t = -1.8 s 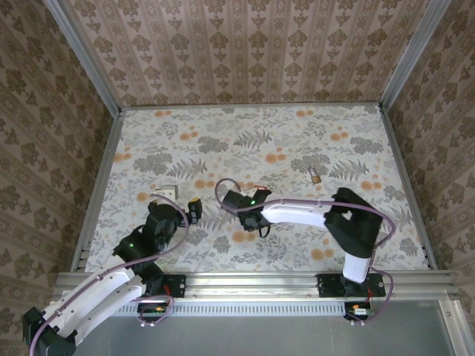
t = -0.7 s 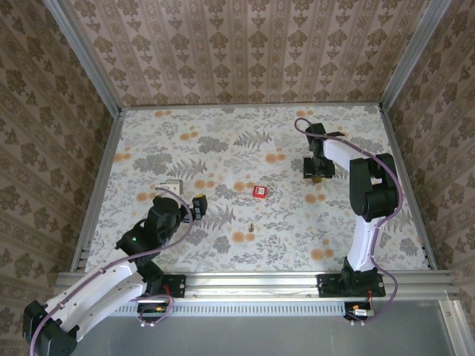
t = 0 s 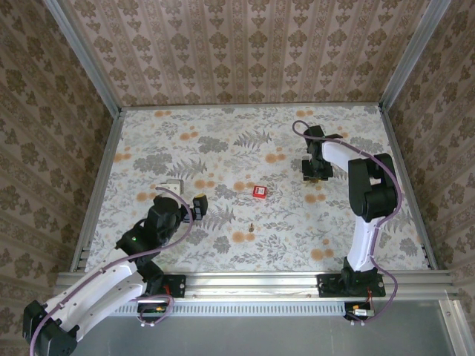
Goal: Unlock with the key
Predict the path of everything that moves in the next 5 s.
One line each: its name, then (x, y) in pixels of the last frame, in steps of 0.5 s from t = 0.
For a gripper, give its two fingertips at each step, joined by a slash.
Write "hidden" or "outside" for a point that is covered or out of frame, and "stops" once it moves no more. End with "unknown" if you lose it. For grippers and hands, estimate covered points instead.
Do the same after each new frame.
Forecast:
brass padlock: (313, 177) (296, 198) hidden hidden hidden hidden hidden hidden hidden hidden hidden
robot's right gripper: (309, 179)/(317, 179) (295, 196)/(303, 195) (287, 213)/(297, 211) (277, 207)/(291, 204) (249, 223)/(257, 219) (248, 225)/(255, 221) (251, 225)/(258, 222) (256, 226)/(263, 223) (254, 232)/(261, 229) (251, 233)/(256, 231) (253, 230)/(254, 230)

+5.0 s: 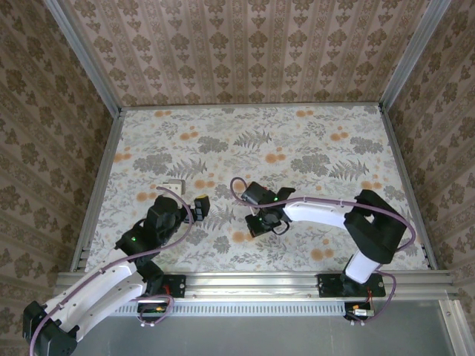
robot's left gripper: (177, 194)/(203, 196) (185, 189)/(209, 194) (212, 193)/(224, 202) (237, 208)/(238, 210) (249, 199)/(253, 205) (258, 194)/(262, 199) (257, 189)/(261, 193) stops
robot's right gripper: (253, 230)/(254, 230) (252, 210)/(252, 210) (254, 194)/(255, 194) (257, 187)/(257, 187) stops

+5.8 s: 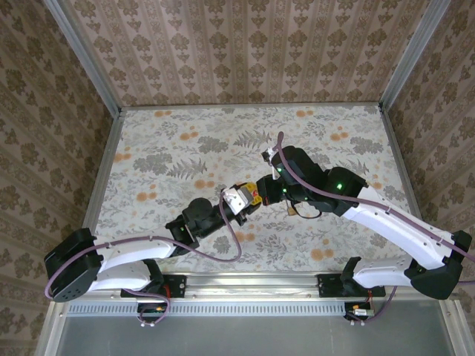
robot's left gripper: (257, 187)/(262, 194) (259, 190)/(260, 190) (257, 188)/(258, 188) (253, 187)/(253, 188) (252, 189)/(252, 189) (252, 188)/(252, 188) (252, 189)/(252, 190) (252, 190)/(252, 191) (253, 181)/(253, 181) (261, 175)/(261, 175) (259, 173)/(259, 173)
robot's right gripper: (259, 186)/(259, 186) (258, 187)/(258, 187) (262, 188)/(265, 188) (266, 184)/(272, 186) (253, 184)/(258, 188) (251, 188)/(256, 193) (252, 191)/(253, 192) (253, 193)/(254, 194) (270, 170)/(276, 178) (273, 166)/(277, 166) (266, 175)/(269, 177)

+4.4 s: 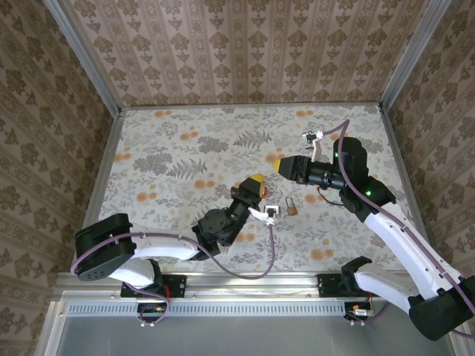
robot's left gripper: (261, 176)/(261, 176) (259, 174)/(259, 174) (263, 191)/(263, 191) (264, 185)/(264, 186) (262, 180)/(262, 180) (262, 178)/(261, 178) (261, 178)/(261, 178) stops
robot's right gripper: (274, 164)/(278, 165) (267, 172)/(269, 173) (277, 179)/(282, 183) (275, 192)/(278, 196) (272, 182)/(274, 186) (266, 187)/(266, 188) (266, 186)/(267, 187) (267, 184)/(268, 185) (267, 183)/(268, 185) (267, 183)/(267, 183) (268, 179)/(268, 179)

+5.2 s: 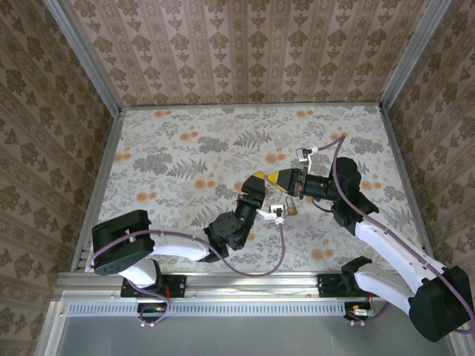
small metal key: (266, 177) (274, 179) (287, 189) (301, 198) hidden hidden hidden hidden (308, 203) (312, 199) (313, 200)
robot's left gripper: (261, 173)/(259, 181) (243, 165)/(248, 177) (217, 135)/(237, 151) (277, 167)/(285, 184) (299, 191)/(305, 201) (307, 199)/(313, 209) (297, 204)/(304, 214) (286, 205)/(293, 216) (286, 199)/(294, 211) (293, 202)/(302, 212) (290, 203)/(296, 211)
robot's right gripper: (269, 177)/(269, 177) (280, 182)/(280, 182) (290, 190)/(290, 190) (305, 200)/(305, 200) (311, 209)/(311, 209) (311, 210)/(311, 210) (311, 210)/(311, 210) (310, 210)/(311, 210) (313, 206)/(313, 206) (316, 202)/(316, 202) (316, 203)/(317, 203)

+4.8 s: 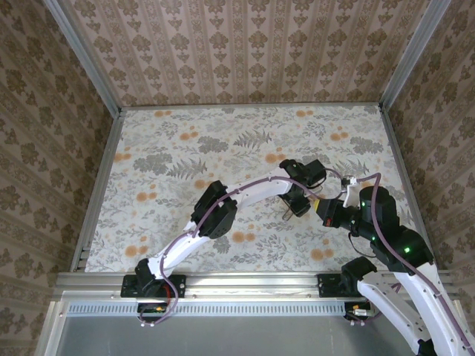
brass padlock: (290, 212) (286, 211) (270, 216) (247, 230) stops
small metal key: (312, 200) (314, 201) (313, 202) (310, 205) (308, 207) (307, 207) (307, 208) (307, 208) (307, 209) (302, 211) (285, 214)
robot's left gripper: (290, 202)/(298, 212) (286, 206)/(292, 212) (275, 212)/(278, 217) (244, 227)/(249, 237) (242, 221)/(249, 233) (246, 221)/(253, 233) (248, 223)/(255, 234) (250, 225)/(255, 233) (248, 225)/(252, 231) (248, 222)/(251, 227) (252, 218)/(254, 224)
robot's right gripper: (316, 203)/(316, 203) (317, 203)/(317, 204) (316, 204)/(317, 204) (313, 208)/(313, 208) (311, 209)/(312, 209) (311, 209)/(312, 209) (311, 210)/(312, 210) (311, 211)/(312, 211) (311, 211)/(312, 211) (306, 213)/(306, 213) (287, 216)/(288, 216)

